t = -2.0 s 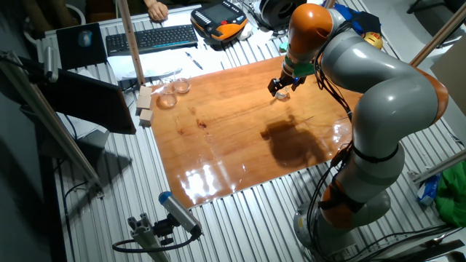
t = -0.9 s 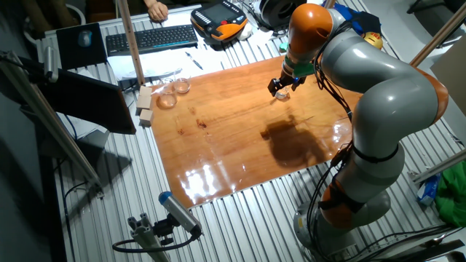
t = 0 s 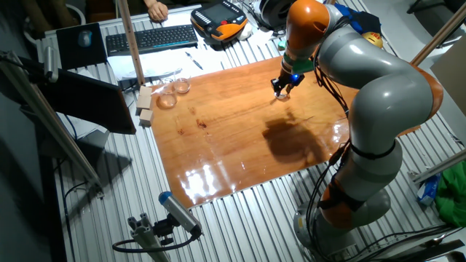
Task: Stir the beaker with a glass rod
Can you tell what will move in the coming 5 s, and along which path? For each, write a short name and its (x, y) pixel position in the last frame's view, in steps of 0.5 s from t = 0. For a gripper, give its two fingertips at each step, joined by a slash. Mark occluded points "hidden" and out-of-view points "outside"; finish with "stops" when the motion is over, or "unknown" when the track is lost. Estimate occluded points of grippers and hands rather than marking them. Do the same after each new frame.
gripper: (277, 95)/(286, 92) (280, 91)/(281, 91) (282, 87)/(282, 87) (282, 85)/(282, 85) (281, 85)/(281, 85) (281, 85)/(281, 85) (282, 84)/(282, 84) (282, 83)/(282, 83) (282, 80)/(282, 80) (279, 80)/(279, 80) (276, 79)/(276, 79)

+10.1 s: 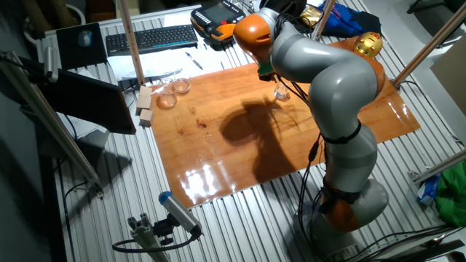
glass rod: (278, 85) (278, 84) (279, 84) (282, 83) (286, 82) stops
gripper: (275, 81)/(278, 80) (276, 81)/(278, 80) (276, 80)/(278, 79) (280, 77)/(283, 76) (286, 74)/(288, 73) (288, 74)/(291, 74) stops

